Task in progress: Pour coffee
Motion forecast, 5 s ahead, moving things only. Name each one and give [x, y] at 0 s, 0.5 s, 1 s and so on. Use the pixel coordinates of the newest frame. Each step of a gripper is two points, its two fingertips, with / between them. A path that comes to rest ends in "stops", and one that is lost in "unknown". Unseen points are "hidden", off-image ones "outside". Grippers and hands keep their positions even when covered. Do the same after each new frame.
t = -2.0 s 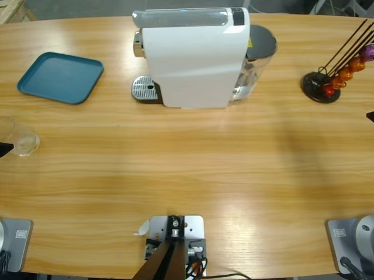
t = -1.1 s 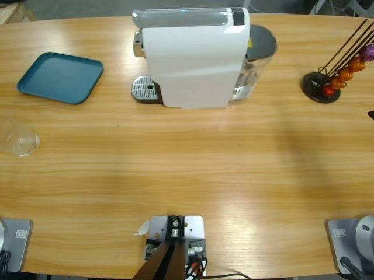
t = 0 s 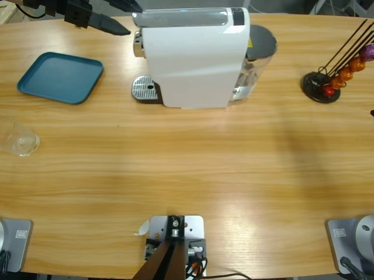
silver coffee machine lever: [180, 18] [180, 18] [189, 16] [205, 12] [221, 8] [224, 7] stops
robot's left gripper: [119, 18]/[123, 11] [121, 15]/[122, 14] [120, 10]/[120, 10] outside outside outside outside outside stops
robot's right gripper: outside outside outside outside outside outside [371, 56]/outside [370, 57]/outside [372, 56]/outside outside outside

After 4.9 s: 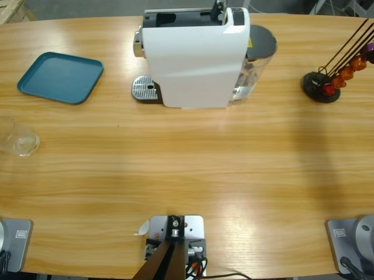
purple coffee capsule: [369, 50] [368, 45] [372, 39] hidden hidden [261, 3] hidden hidden hidden [149, 5] [155, 13]
robot's right gripper: outside outside outside outside outside outside outside outside outside outside [173, 4]/[173, 4]

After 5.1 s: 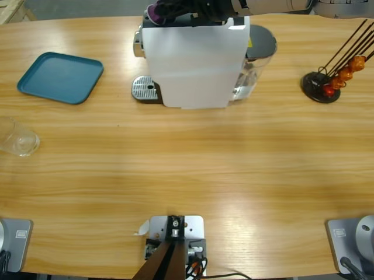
silver coffee machine lever: hidden hidden hidden hidden [224, 7] [224, 7] [224, 7] [223, 7] [220, 7] [211, 7] [202, 6]
robot's right gripper: [173, 5]/[173, 5] [162, 13]/[185, 0] [157, 17]/outside [143, 11]/outside [217, 7]/[257, 4] outside outside outside outside outside outside

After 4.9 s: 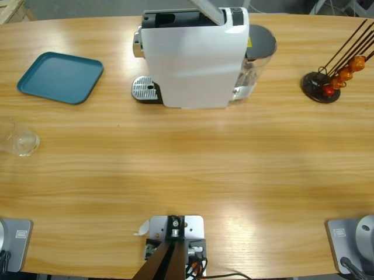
silver coffee machine lever: [205, 6] [190, 8] [180, 11] [178, 13] [179, 18] stops
robot's left gripper: outside outside outside outside outside outside outside outside outside outside/[6, 143] outside/[1, 139]
robot's right gripper: outside outside [156, 2]/[156, 2] [157, 5]/[157, 5] [163, 20]/[163, 20] [147, 13]/outside outside [335, 57]/outside [334, 68]/outside [334, 60]/outside [331, 64]/outside

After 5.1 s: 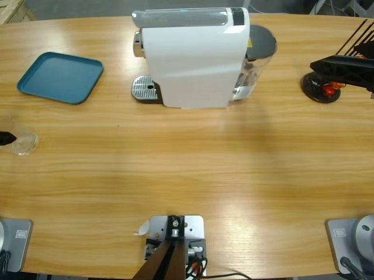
clear glass cup: [12, 135] [12, 135] [12, 135] [13, 136] [13, 137] [36, 113] [70, 75] [110, 70] [131, 68] [137, 73] [138, 75]
robot's left gripper: outside/[3, 138] outside/[9, 141] outside/[16, 136] outside/[15, 137] [0, 129]/[0, 129] [23, 108]/[23, 108] [74, 55]/[74, 55] [106, 54]/[106, 54] [126, 56]/[126, 56] [133, 60]/[133, 60] [135, 60]/[135, 62]
robot's right gripper: [331, 65]/[373, 49] [328, 58]/[369, 46] [322, 55]/[364, 44] [323, 54]/[366, 43] [326, 54]/[369, 45] [334, 66]/outside [333, 54]/outside [328, 56]/[371, 49] [322, 60]/[365, 52] stops

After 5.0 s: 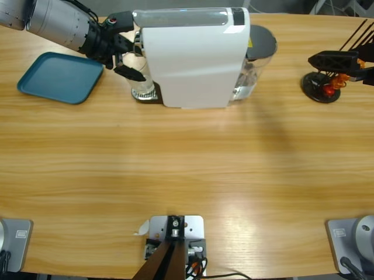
robot's left gripper: [135, 60]/[135, 62] [133, 46]/[139, 77] [130, 40]/[137, 72] [88, 42]/[104, 71] [49, 62]/[69, 85] [52, 74]/[72, 101] [54, 78]/[73, 105] [55, 79]/[75, 106] [57, 79]/[76, 106] [59, 81]/[79, 107] [59, 81]/[79, 107]
robot's right gripper: [323, 60]/[365, 52] [323, 60]/[364, 52] [322, 59]/[364, 51] outside outside outside outside outside outside outside [247, 2]/[247, 2]

